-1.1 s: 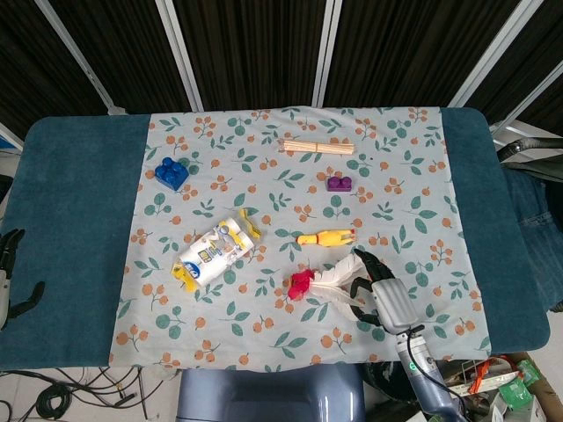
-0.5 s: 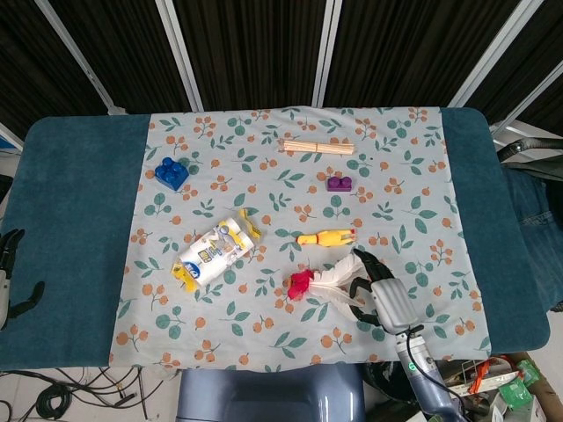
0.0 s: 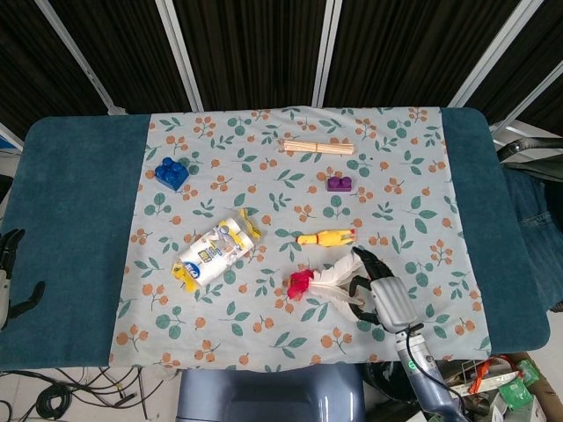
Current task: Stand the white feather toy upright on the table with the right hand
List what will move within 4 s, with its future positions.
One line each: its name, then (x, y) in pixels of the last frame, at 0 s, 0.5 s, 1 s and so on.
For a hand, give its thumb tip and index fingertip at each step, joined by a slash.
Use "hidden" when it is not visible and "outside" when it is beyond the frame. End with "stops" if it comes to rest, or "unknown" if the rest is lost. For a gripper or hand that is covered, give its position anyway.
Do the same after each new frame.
white feather shuttlecock with red base: (328, 283) (324, 279) (332, 271) (338, 266) (334, 267) (324, 271) stops
right robot hand: (349, 303)/(352, 295) (342, 295)/(344, 288) (343, 276)/(346, 271) (342, 270)/(345, 265) (331, 277)/(326, 263) (320, 287)/(303, 250) (342, 283)/(329, 230) (402, 282)/(405, 225) (449, 298)/(457, 244)

